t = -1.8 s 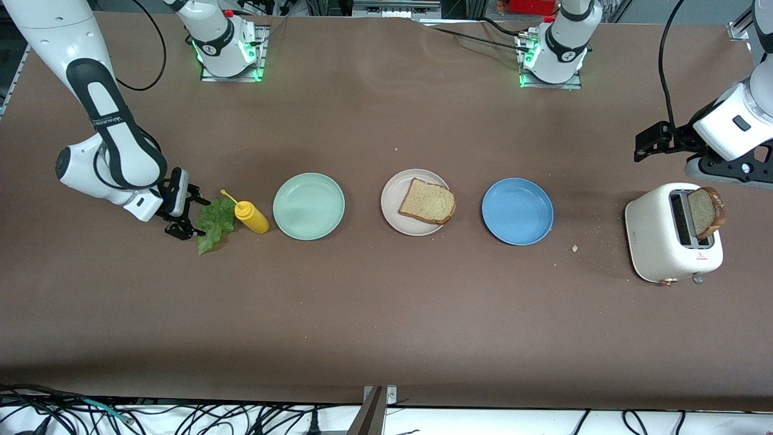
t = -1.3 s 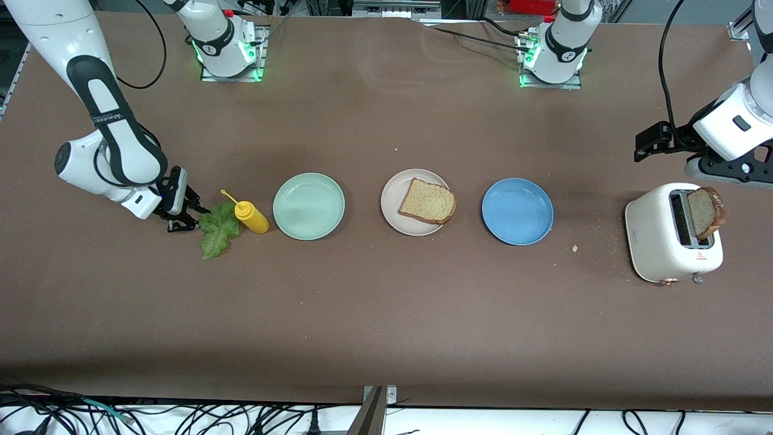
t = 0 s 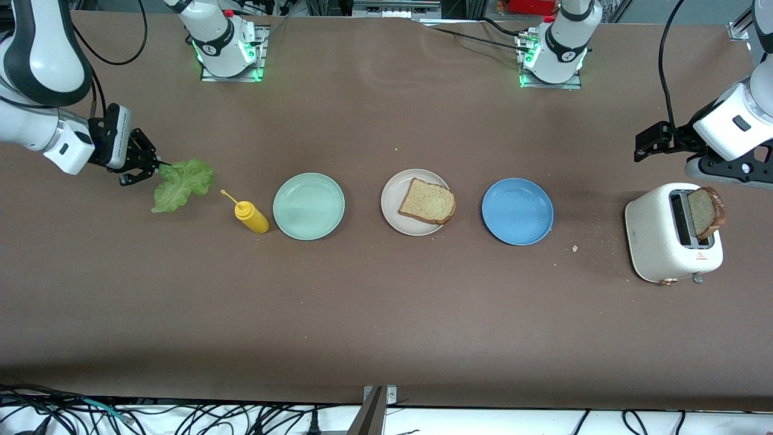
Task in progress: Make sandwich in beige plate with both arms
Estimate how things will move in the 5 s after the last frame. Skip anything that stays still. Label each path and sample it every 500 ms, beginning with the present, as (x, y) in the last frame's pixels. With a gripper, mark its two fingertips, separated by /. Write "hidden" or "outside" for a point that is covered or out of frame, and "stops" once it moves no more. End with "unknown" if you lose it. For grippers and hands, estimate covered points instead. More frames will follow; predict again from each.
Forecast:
green lettuce leaf: (182, 184) (239, 179) (311, 204) (383, 229) (411, 233) (411, 218) (414, 207) (416, 202) (417, 198) stops
robot's right gripper: (168, 171)/(168, 169) (223, 162)/(223, 159) (312, 191)/(313, 189) (387, 223)/(388, 221) (414, 216)/(416, 215) (414, 202)/(416, 200) (417, 183)/(418, 182) (424, 172)/(425, 171) (416, 183)/(427, 175) (402, 189)/(429, 171) (362, 195)/(392, 180)

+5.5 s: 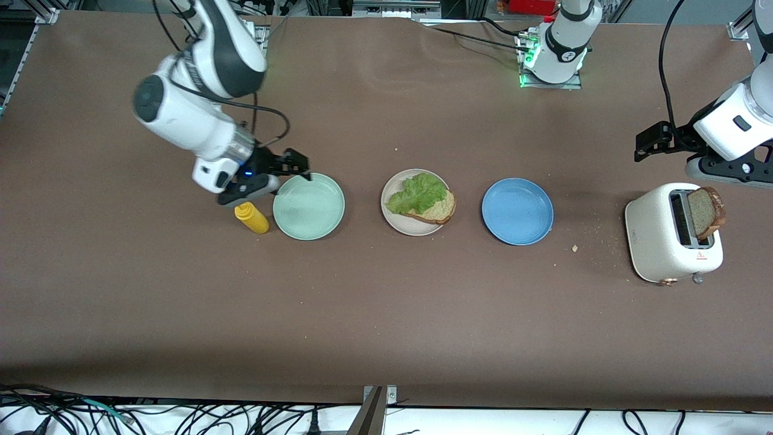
bread slice with brown crust: (705, 213) (705, 213) (705, 213) (705, 213) (705, 213) (706, 213) (711, 211) (737, 194) (667, 190) (554, 178) (486, 184)
robot's left gripper: (638, 156)/(686, 163) (648, 158)/(696, 163) (666, 171)/(712, 172) (708, 208)/(752, 208) (691, 213)/(730, 213) (695, 210)/(716, 209) (712, 207)/(716, 207) (754, 184)/(760, 184) (676, 182)/(681, 183) (559, 173)/(562, 174) (494, 179)/(496, 180)
robot's right gripper: (275, 192)/(307, 179) (175, 171)/(213, 158) (90, 149)/(136, 142) (74, 137)/(123, 135) (71, 138)/(119, 138) (56, 138)/(104, 140) (49, 137)/(97, 140) (36, 135)/(83, 140) stops

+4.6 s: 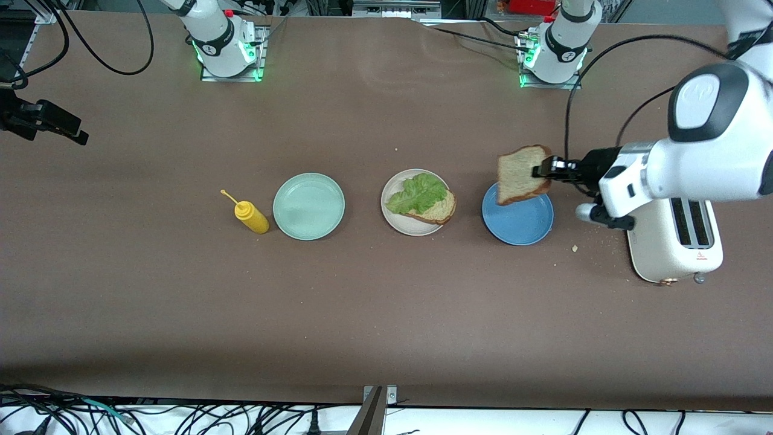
bread slice with brown crust: (523, 174) (473, 187) (440, 196) (424, 195) stops
robot's left gripper: (532, 171)/(535, 172) (479, 184)/(481, 184) (446, 197)/(448, 198) (430, 195)/(432, 196) (430, 192)/(432, 194) (433, 190)/(444, 199) (459, 193)/(474, 208) (506, 192)/(528, 212) (572, 192)/(604, 209) (599, 166)/(644, 177) (617, 154)/(666, 164)

